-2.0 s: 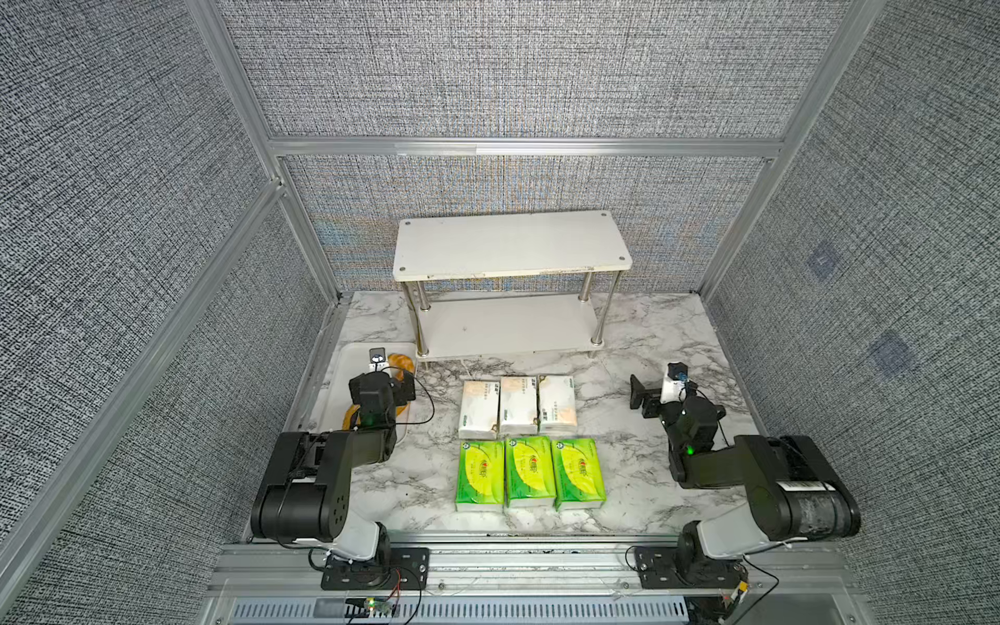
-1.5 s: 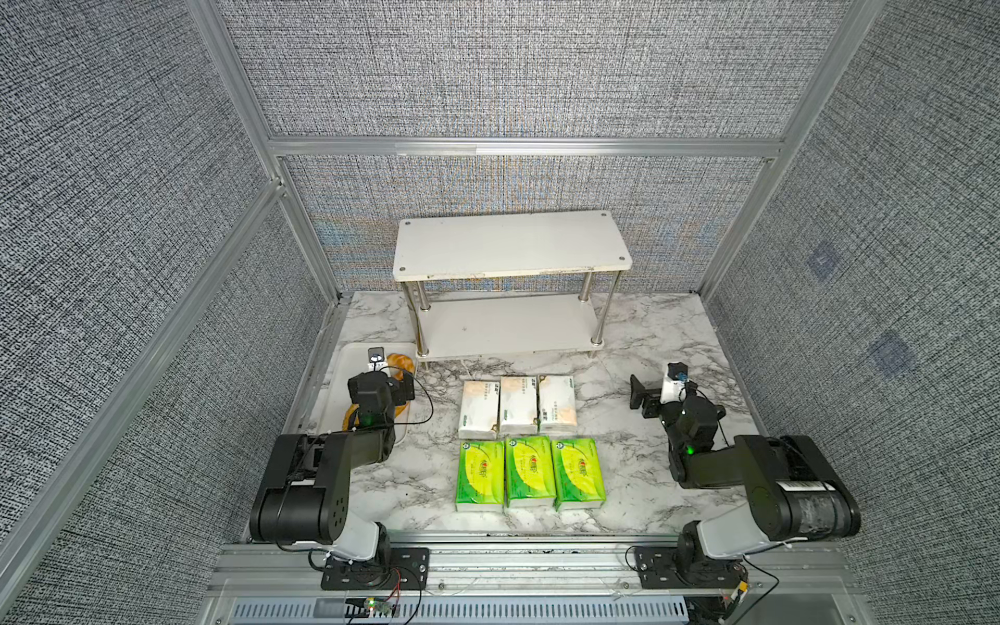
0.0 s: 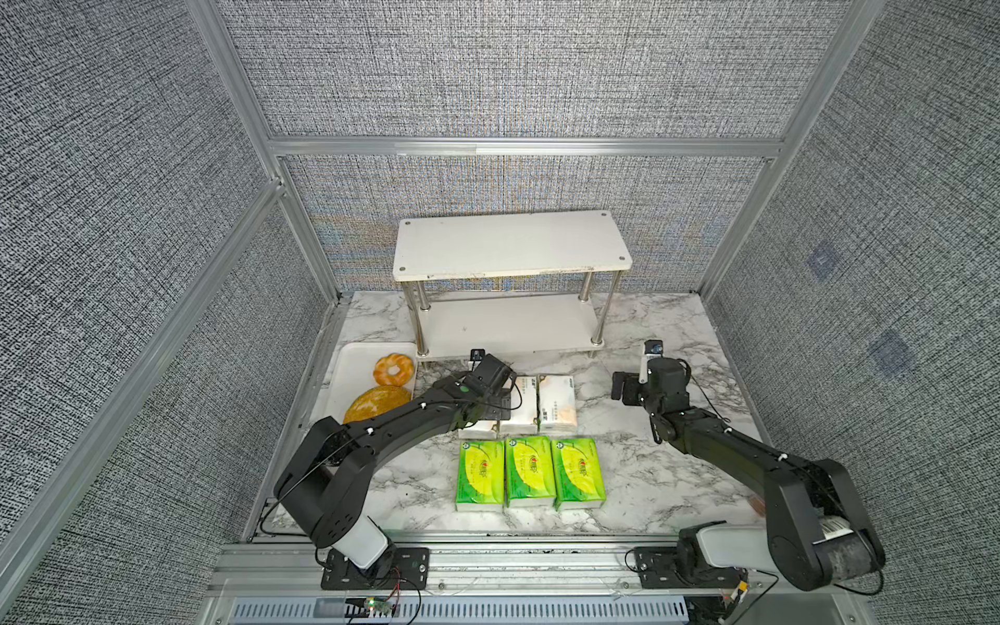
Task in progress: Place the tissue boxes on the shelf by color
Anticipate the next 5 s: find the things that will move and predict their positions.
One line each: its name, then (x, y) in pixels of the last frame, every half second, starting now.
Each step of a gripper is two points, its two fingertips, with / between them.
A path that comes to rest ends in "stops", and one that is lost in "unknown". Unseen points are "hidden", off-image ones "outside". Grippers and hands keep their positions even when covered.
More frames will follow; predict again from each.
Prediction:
white tissue pack: (480, 408) (480, 408) (480, 408) (479, 407) (478, 396) (475, 364) (469, 332) (458, 323) (448, 325) stops
robot's left gripper: (463, 404)/(502, 404) (462, 409)/(501, 411) (459, 417)/(497, 419) (457, 425)/(494, 427) (461, 416)/(492, 417) (460, 386)/(492, 386) (455, 343)/(485, 342) (447, 340)/(475, 339) (438, 335)/(467, 334) stops
robot's right gripper: (614, 375)/(653, 378) (613, 379)/(651, 382) (612, 379)/(650, 382) (612, 379)/(650, 382) (612, 381)/(650, 384) (611, 381)/(648, 385) (606, 380)/(642, 383) (598, 382)/(634, 384) stops

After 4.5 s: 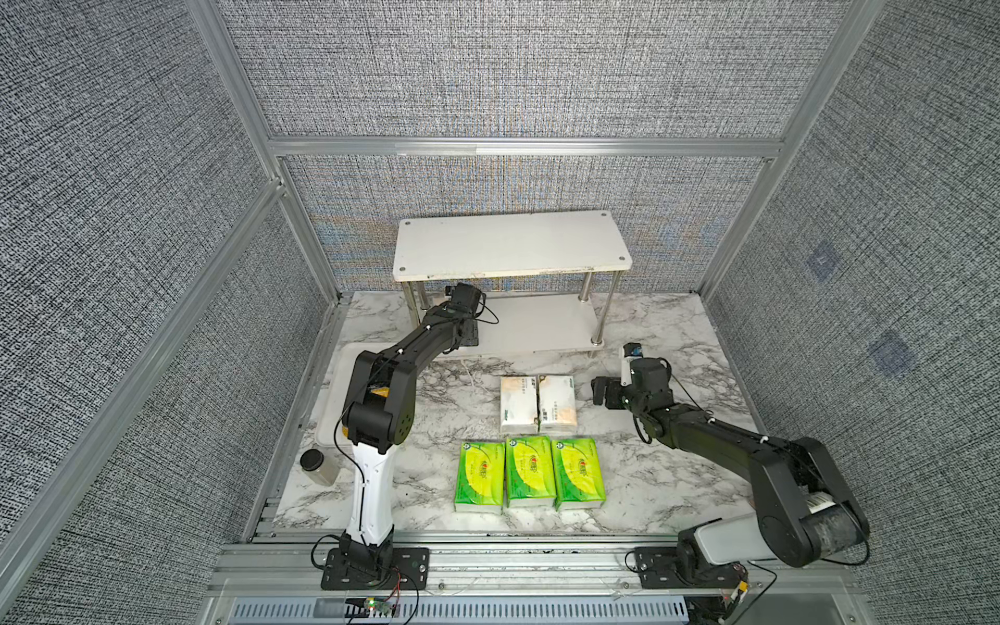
white tissue pack: (519, 403) (519, 403) (519, 403) (519, 403) (519, 403) (519, 403) (519, 403) (519, 403) (519, 403) (520, 400) (522, 379)
robot's left gripper: (434, 335)/(465, 335) (432, 331)/(467, 332) (438, 325)/(474, 329) (441, 325)/(467, 330) (439, 324)/(466, 331) (456, 337)/(488, 343) (490, 376)/(527, 379) (501, 402)/(538, 406) (498, 407)/(534, 410) (500, 407)/(531, 409) (504, 389)/(536, 392)

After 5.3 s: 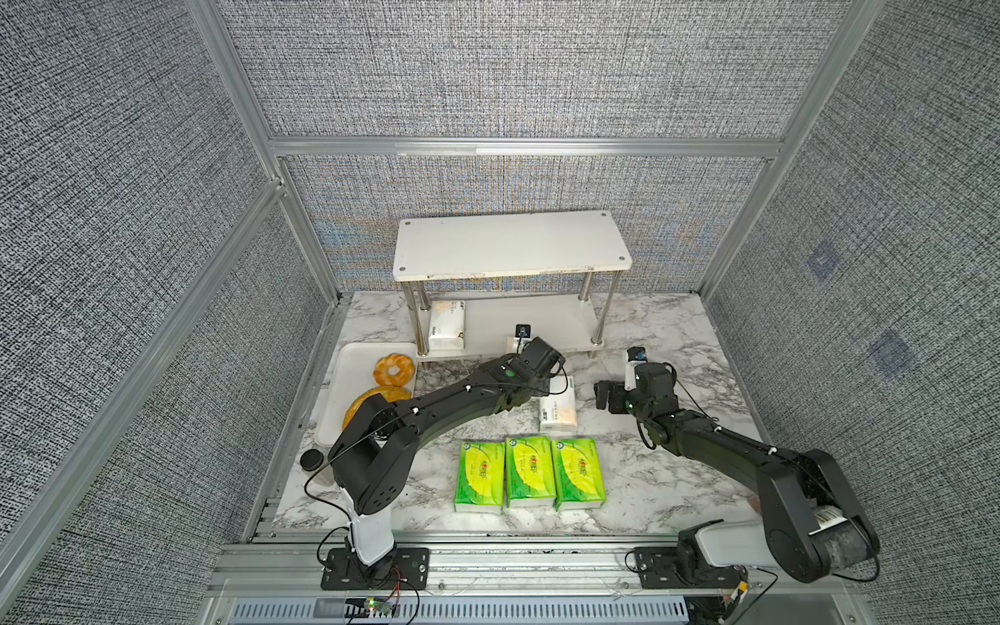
white tissue pack: (523, 364) (516, 348) (510, 334) (506, 325) stops
robot's left gripper: (506, 371)/(539, 372) (499, 350)/(530, 350) (494, 340)/(524, 340) (492, 333)/(521, 331) (498, 325)/(527, 323) (496, 328)/(528, 326) (496, 321)/(530, 318) (494, 329)/(529, 328) (499, 348)/(536, 351) (464, 386)/(502, 387) (453, 396)/(491, 395)
robot's right gripper: (596, 386)/(631, 387) (595, 386)/(630, 387) (593, 387)/(628, 387) (591, 389)/(626, 389) (590, 389)/(625, 389) (589, 390)/(624, 389) (589, 389)/(624, 389) (588, 387)/(623, 387) (570, 387)/(604, 385) (538, 394)/(573, 393) (535, 398)/(570, 396)

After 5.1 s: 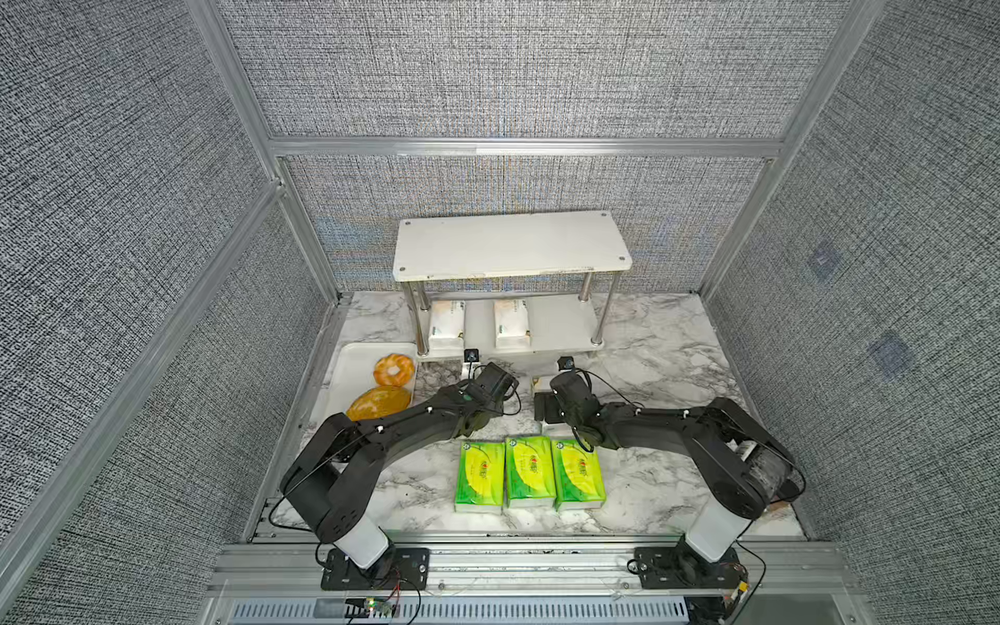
white tissue pack: (555, 403) (562, 394) (567, 391) (568, 363) (567, 332) (568, 318) stops
robot's right gripper: (538, 399)/(571, 397) (549, 391)/(582, 384) (557, 408)/(587, 401) (559, 383)/(588, 377) (560, 336)/(588, 334) (555, 328)/(583, 327) (559, 328)/(587, 328) (556, 328)/(585, 328) (555, 323)/(585, 323) (552, 315)/(585, 314) (548, 315)/(577, 312)

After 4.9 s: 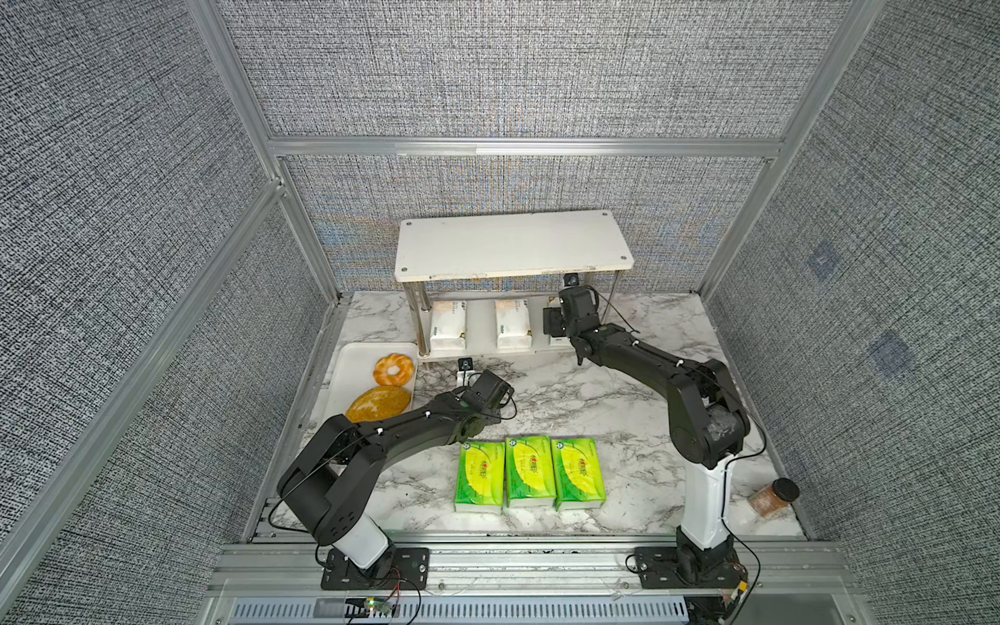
green tissue pack: (480, 475) (480, 475) (480, 475) (480, 475) (480, 475) (480, 475) (480, 475) (485, 473) (492, 439) (488, 423) (486, 423)
robot's left gripper: (450, 408)/(487, 404) (449, 408)/(487, 404) (451, 405)/(488, 401) (450, 404)/(488, 401) (452, 403)/(490, 400) (455, 424)/(494, 426) (458, 453)/(497, 455) (466, 461)/(500, 461) (473, 424)/(504, 422) (464, 396)/(501, 394) (446, 418)/(486, 415)
robot's right gripper: (549, 313)/(580, 310) (554, 319)/(578, 315) (558, 318)/(581, 314) (557, 315)/(586, 309) (555, 329)/(587, 322) (557, 366)/(589, 361) (561, 370)/(593, 366) (562, 370)/(594, 365) (564, 367)/(595, 364) (558, 371)/(589, 366) (524, 389)/(549, 382)

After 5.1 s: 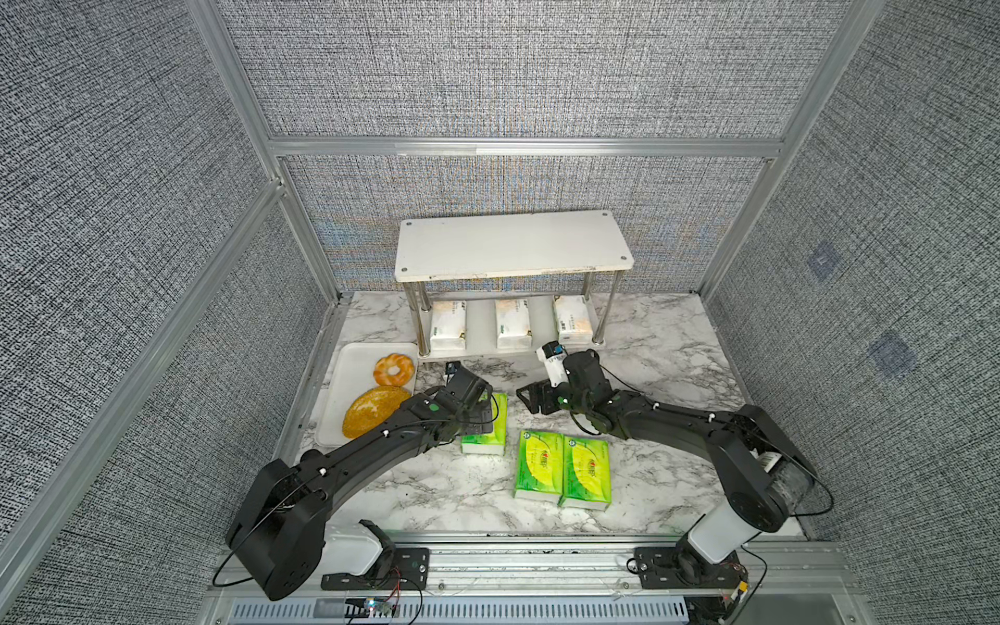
green tissue pack: (486, 423) (486, 423) (491, 419) (494, 417) (495, 416) (497, 414) (492, 400) (489, 376) (478, 302) (462, 225) (450, 231)
robot's left gripper: (445, 418)/(485, 415) (444, 418)/(482, 413) (457, 418)/(493, 414) (468, 416)/(502, 411) (475, 415)/(503, 410) (480, 411)/(500, 408) (472, 396)/(494, 393) (468, 369)/(492, 369) (465, 278)/(493, 280) (438, 220)/(465, 216) (426, 229)/(450, 221)
robot's right gripper: (516, 393)/(539, 385) (498, 410)/(510, 405) (506, 405)/(514, 402) (508, 404)/(516, 402) (508, 404)/(515, 402) (512, 397)/(524, 394) (550, 391)/(568, 388) (564, 403)/(583, 401) (561, 401)/(581, 400) (560, 405)/(580, 403) (557, 409)/(576, 407)

